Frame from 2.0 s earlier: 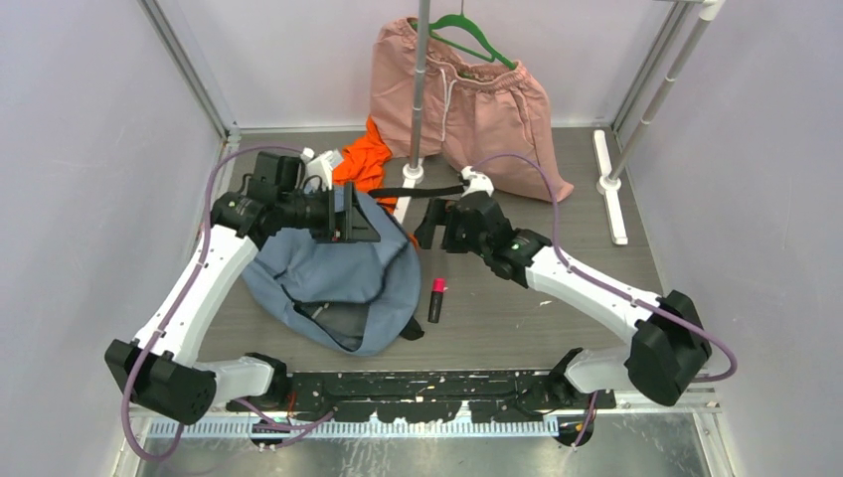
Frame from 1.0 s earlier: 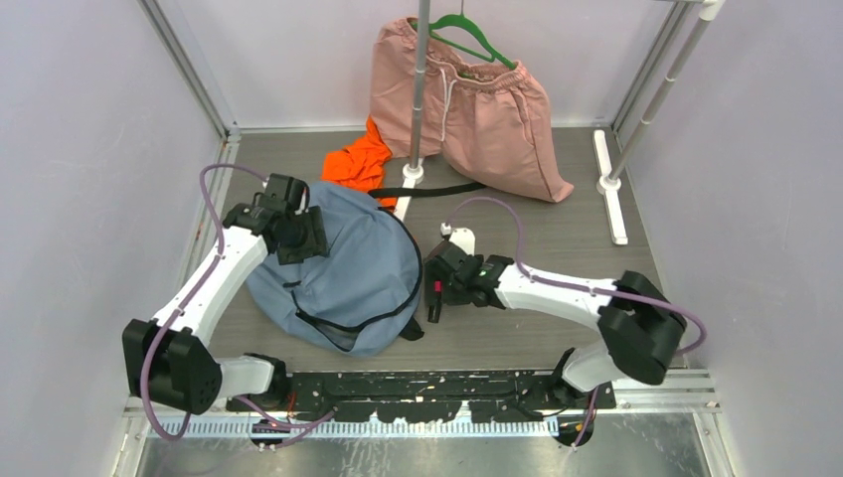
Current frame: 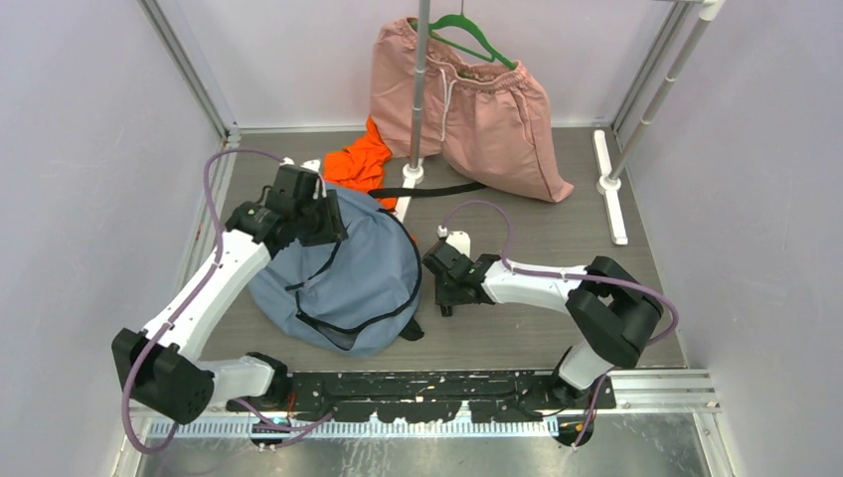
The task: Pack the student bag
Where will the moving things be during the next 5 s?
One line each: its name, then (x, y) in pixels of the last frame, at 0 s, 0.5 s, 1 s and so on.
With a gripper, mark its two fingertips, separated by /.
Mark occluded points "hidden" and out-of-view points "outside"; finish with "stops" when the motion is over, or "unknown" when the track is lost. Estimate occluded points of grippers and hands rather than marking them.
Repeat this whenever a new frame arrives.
black highlighter with pink cap: (444, 295) (433, 277) (380, 253) (363, 256) (361, 254) (348, 258) (335, 251) (327, 248) hidden hidden hidden
robot's left gripper: (331, 237)/(346, 234) (330, 262)/(344, 258) (332, 261)/(348, 258) (319, 255)/(340, 252) (321, 250)/(327, 249) (318, 240)/(318, 240) (321, 236)/(322, 236) (321, 236)/(322, 236) (330, 240)/(330, 240) (321, 249)/(336, 245) (298, 267)/(315, 261)
robot's right gripper: (441, 297)/(450, 297) (436, 282)/(446, 282) (370, 257)/(379, 257) (360, 259)/(369, 259) (355, 256)/(364, 257) (345, 261)/(354, 262) (331, 253)/(340, 255) (322, 242)/(345, 247) (355, 238)/(356, 238) (375, 243)/(383, 243) (393, 237)/(411, 237)

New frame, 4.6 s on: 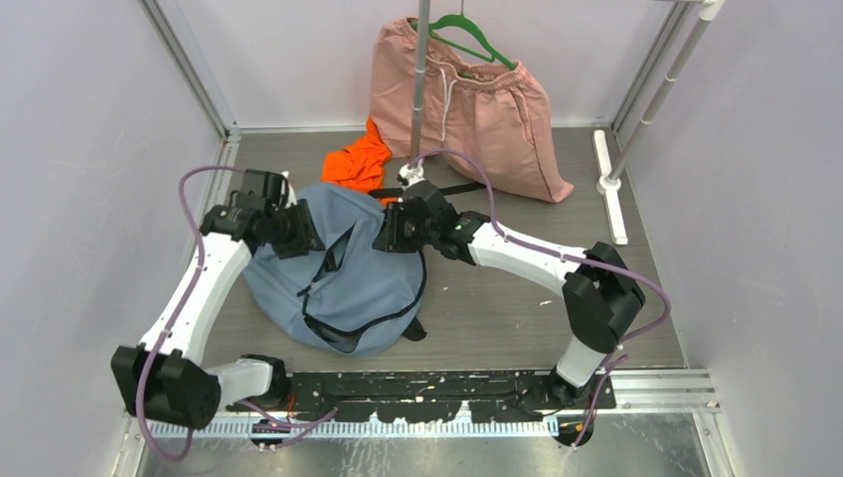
robot's left gripper: (311, 252)/(324, 247) (304, 262)/(325, 254) (352, 221)/(373, 213) (365, 213)/(366, 212) (365, 217)/(376, 212) (370, 223)/(372, 222) (375, 224)/(375, 224) stops
robot's right gripper: (374, 246)/(383, 246) (405, 221)/(423, 223) (386, 205)/(400, 213) (384, 205)/(387, 207) (387, 215)/(393, 218) (390, 216)/(402, 220) (383, 224)/(395, 225) (385, 233)/(396, 233) (389, 229)/(389, 229) (408, 233)/(408, 233) (426, 265)/(426, 265)

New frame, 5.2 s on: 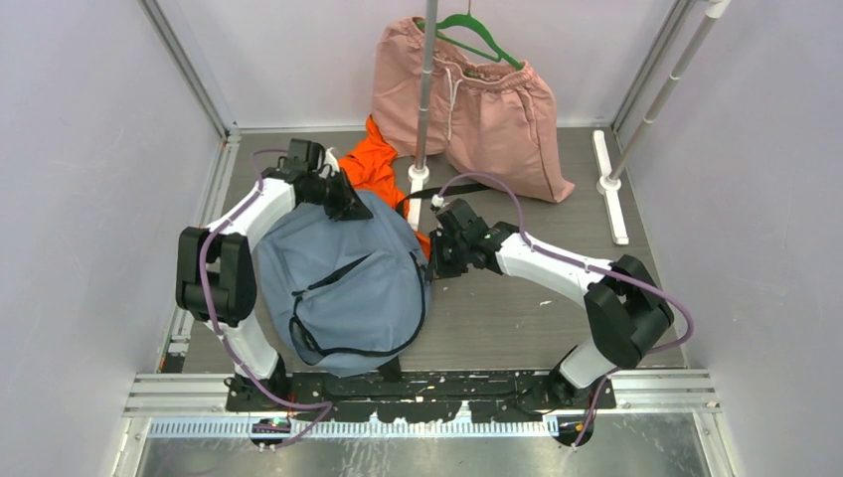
blue backpack: (344, 283) (344, 285) (345, 287) (346, 288) (346, 288) (336, 285) (325, 282) (322, 285) (322, 290) stops
robot's left gripper: (371, 216)/(372, 216) (376, 217)/(397, 209) (384, 242)/(405, 233) (395, 245)/(402, 242) (397, 247)/(401, 246) (391, 237)/(392, 237) (353, 225)/(353, 225) (287, 191)/(287, 191) (334, 203)/(339, 200) (353, 254)/(377, 244) (372, 254)/(380, 251)
robot's right gripper: (428, 277)/(428, 277) (424, 279)/(424, 278) (421, 281)/(422, 281) (421, 281)/(422, 281) (422, 281)/(422, 281) (421, 280)/(421, 280) (387, 272)/(388, 272) (401, 308)/(401, 308) (402, 319)/(403, 319) stops

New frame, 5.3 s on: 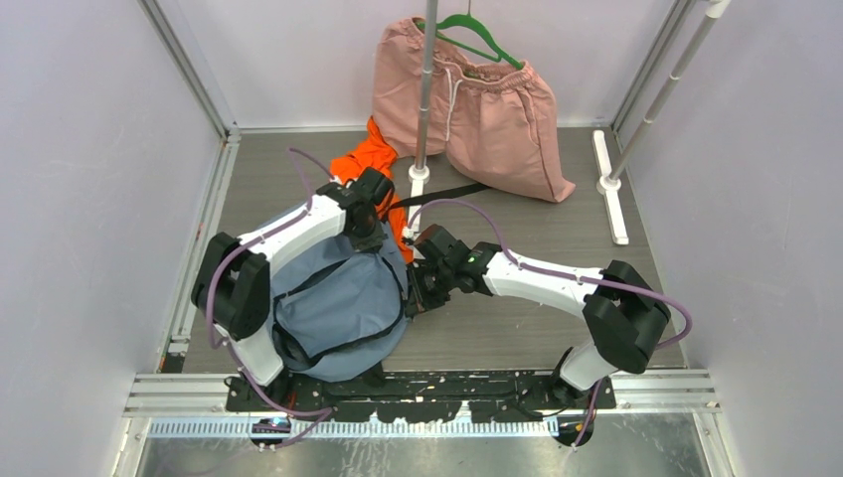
blue backpack: (328, 293) (327, 286) (325, 279) (323, 274) (326, 272) (328, 270) (333, 261) (342, 242) (344, 242) stops
orange cloth: (370, 179) (369, 177) (368, 174) (367, 173) (367, 173) (366, 173) (374, 171) (393, 166) (393, 163) (392, 159) (391, 156)
robot's left gripper: (374, 250)/(375, 249) (354, 219)/(355, 218) (344, 201)/(345, 201) (339, 188)/(349, 181) (356, 223)/(373, 220) (312, 264)/(337, 254) (306, 302)/(323, 291) (314, 246)/(330, 237) (338, 261)/(357, 259) (367, 304)/(390, 304) (379, 298)/(396, 298)
robot's right gripper: (408, 315)/(408, 314) (390, 302)/(390, 302) (376, 319)/(377, 319) (378, 332)/(393, 316) (403, 242)/(432, 245) (383, 250)/(403, 252) (393, 244)/(395, 244) (382, 258)/(384, 258) (388, 252)/(404, 254) (397, 255)/(422, 267) (392, 254)/(412, 268)

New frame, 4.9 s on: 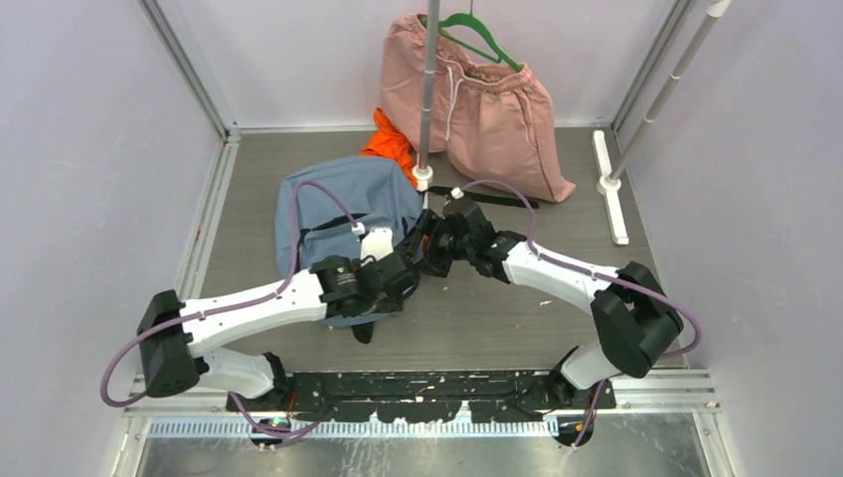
blue backpack: (349, 241) (349, 241) (349, 241) (349, 240) (356, 241) (371, 245) stops
robot's left gripper: (377, 298)/(396, 298) (386, 296)/(387, 296) (377, 297)/(378, 297) (354, 295)/(355, 295) (312, 299)/(313, 299) (317, 302)/(318, 302) (362, 286)/(392, 282) (389, 309)/(412, 306) (404, 308)/(405, 308) (390, 303)/(391, 303) (367, 297)/(368, 297)
robot's right gripper: (392, 253)/(412, 267) (390, 259)/(406, 271) (395, 265)/(397, 266) (401, 263)/(402, 264) (415, 259)/(416, 260) (445, 219)/(468, 230) (431, 253)/(456, 262) (435, 285)/(436, 286) stops

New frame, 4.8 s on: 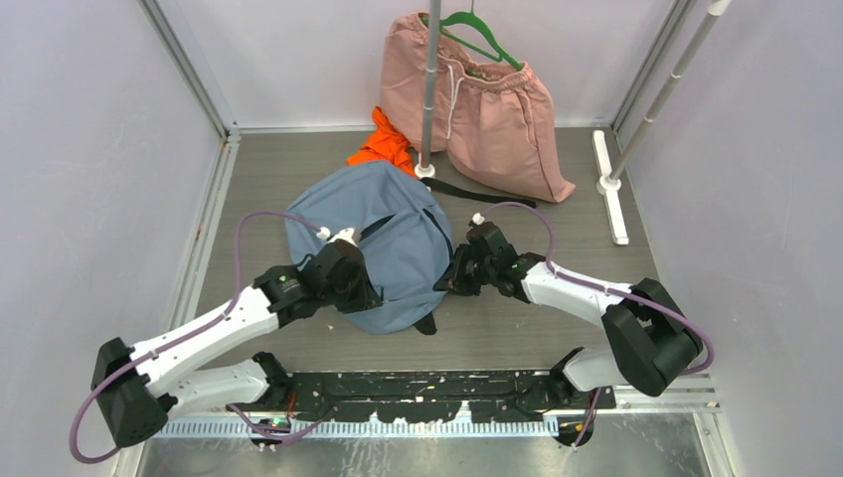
robot's left gripper: (378, 300)/(379, 300) (349, 309)/(350, 308) (325, 310)/(326, 309) (359, 289)/(386, 284) (387, 301)/(388, 301) (366, 291)/(367, 291) (346, 293)/(346, 292) (314, 276)/(314, 276) (336, 282)/(337, 281) (367, 311)/(373, 309) (364, 323)/(370, 321)
robot's right gripper: (437, 287)/(439, 287) (440, 286)/(442, 287) (456, 277)/(466, 280) (450, 265)/(478, 275) (437, 277)/(457, 291) (443, 282)/(444, 283) (444, 283)/(445, 284) (456, 279)/(457, 280) (446, 254)/(474, 255) (403, 308)/(425, 293) (410, 327)/(432, 310)

